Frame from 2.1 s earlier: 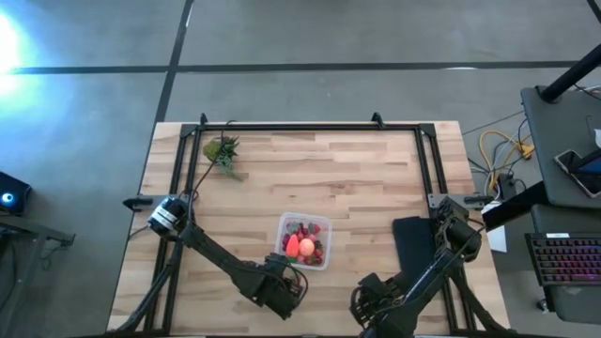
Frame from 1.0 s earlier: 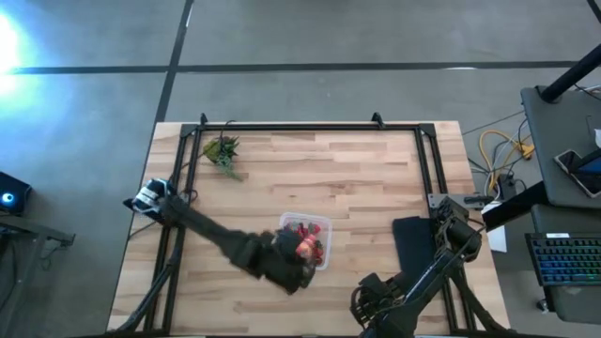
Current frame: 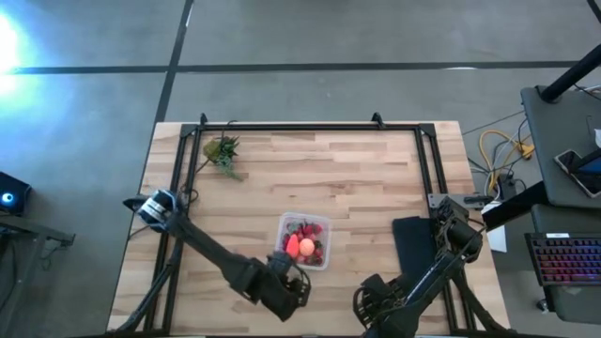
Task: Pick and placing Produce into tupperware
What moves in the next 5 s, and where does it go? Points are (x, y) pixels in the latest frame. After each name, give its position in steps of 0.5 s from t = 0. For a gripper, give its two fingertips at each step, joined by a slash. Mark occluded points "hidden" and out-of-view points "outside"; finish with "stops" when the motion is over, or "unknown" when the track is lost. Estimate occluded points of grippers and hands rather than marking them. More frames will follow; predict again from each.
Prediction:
robot's left gripper: (289, 283)/(302, 288) (290, 288)/(303, 292) (293, 282)/(306, 286) (292, 279)/(305, 283) (300, 282)/(308, 284) stops

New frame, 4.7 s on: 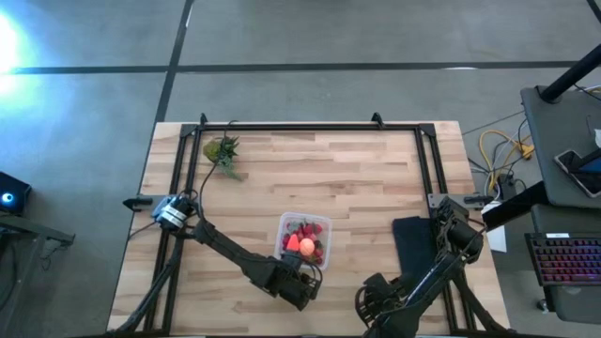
robot's left gripper: (300, 280)/(308, 283) (302, 278)/(309, 281) (313, 285)/(320, 289) (303, 238)/(311, 244) (302, 240)/(310, 253) (281, 273)/(285, 288) outside (288, 218)/(274, 233) (242, 187)/(232, 201) (235, 182)/(229, 194) (229, 187)/(224, 198)
robot's right gripper: (375, 290)/(389, 282) (375, 290)/(389, 282) (376, 290)/(389, 282) (377, 290)/(390, 281) (381, 295)/(392, 283) (365, 309)/(372, 288) (366, 322)/(370, 299) (336, 283)/(334, 263) (364, 194)/(365, 179) (372, 185)/(378, 174) (374, 191)/(379, 181)

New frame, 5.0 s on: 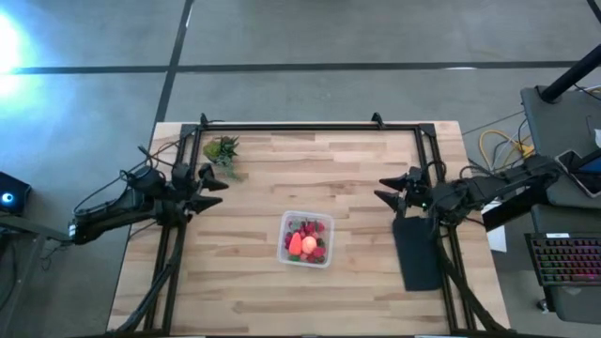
robot's left gripper: (230, 187)/(224, 198) (232, 173)/(232, 183) (231, 171)/(231, 180) (232, 171)/(232, 180) (232, 172)/(232, 181) (232, 173)/(232, 182) (234, 184)/(236, 192) (236, 177)/(239, 185) stops
robot's right gripper: (373, 192)/(378, 181) (388, 185)/(391, 174) (379, 174)/(385, 163) (383, 178)/(383, 166) (380, 189)/(380, 179) stops

